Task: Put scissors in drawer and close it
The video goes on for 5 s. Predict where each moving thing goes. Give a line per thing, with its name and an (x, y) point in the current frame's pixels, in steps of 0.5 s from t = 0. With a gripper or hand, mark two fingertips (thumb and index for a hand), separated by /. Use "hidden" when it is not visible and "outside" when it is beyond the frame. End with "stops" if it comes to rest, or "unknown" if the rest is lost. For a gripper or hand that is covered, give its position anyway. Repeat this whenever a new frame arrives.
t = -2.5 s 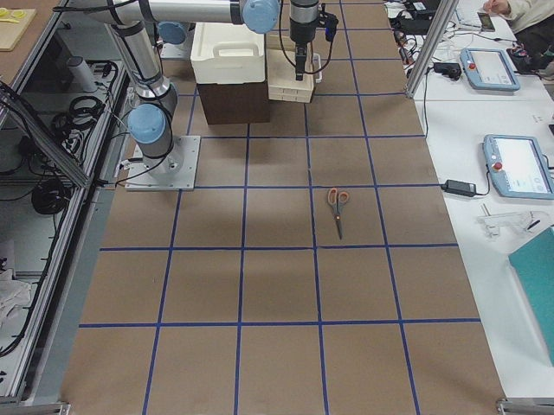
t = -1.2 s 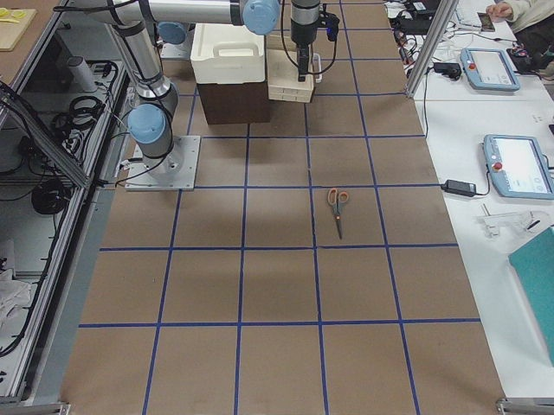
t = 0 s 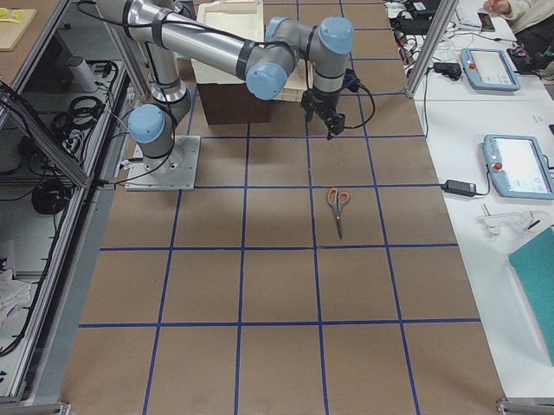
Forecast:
human hand: (490, 10)/(484, 8) (490, 13)/(485, 14) (491, 16)/(485, 20) (491, 18)/(485, 23) (490, 11)/(485, 12) (490, 7)/(484, 4) (491, 7)/(484, 5) (490, 7)/(484, 6) (490, 9)/(483, 9) (489, 11)/(483, 15) (489, 13)/(483, 18)
robot's right gripper: (310, 121)/(329, 138) (318, 161)/(342, 173) (326, 185)/(352, 193) (328, 195)/(352, 199) (330, 204)/(353, 206) (328, 208)/(351, 209) (327, 210)/(349, 211) (326, 211)/(348, 212) (326, 212)/(346, 213) (328, 214)/(341, 215) (332, 212)/(340, 213)

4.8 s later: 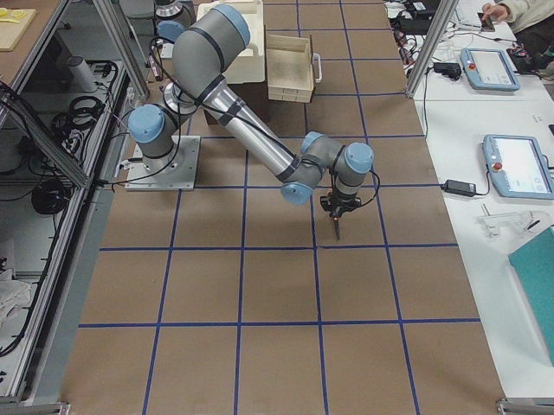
orange-handled scissors: (336, 208) (344, 188) (338, 146) (329, 102) (319, 73) (308, 68) (296, 63) (289, 60) (289, 63) stops
robot's right gripper: (331, 215)/(338, 215) (340, 197)/(348, 197) (340, 143)/(348, 141) (328, 99)/(336, 98) (313, 72)/(320, 72) (298, 61)/(305, 61) (289, 60)/(295, 60) (285, 61)/(292, 62) (282, 61)/(295, 62) (287, 53)/(308, 57) (300, 52)/(314, 63)

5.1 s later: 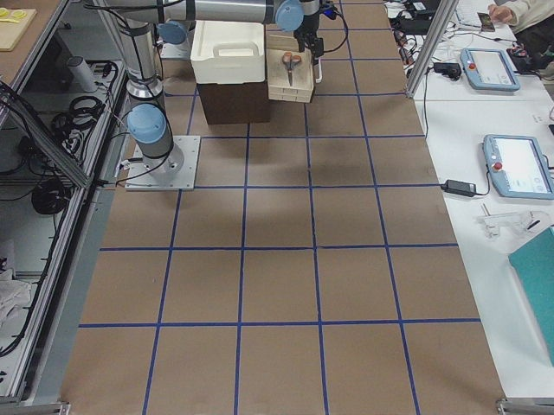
robot's left gripper: outside outside outside outside outside outside/(323, 3) (333, 24)/(337, 36) (337, 47)/(339, 60) (332, 57)/(333, 70) (324, 55)/(324, 69) (310, 50)/(311, 63)

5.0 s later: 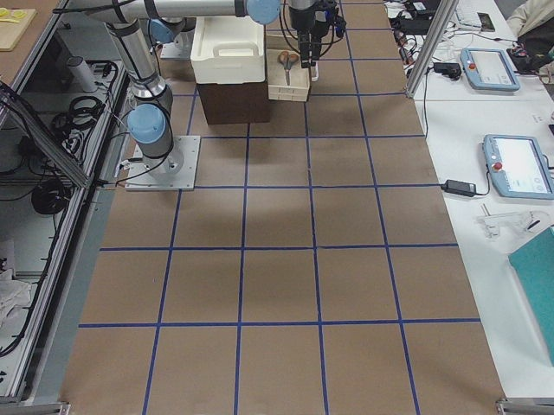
wooden drawer with white handle: (287, 67) (274, 67) (261, 66) (252, 66) (247, 66) stops
robot's left gripper: (311, 50)/(311, 64) (295, 50)/(295, 64) (284, 49)/(284, 63) (274, 48)/(274, 61) (270, 48)/(270, 61) (288, 24)/(289, 37) outside outside stops

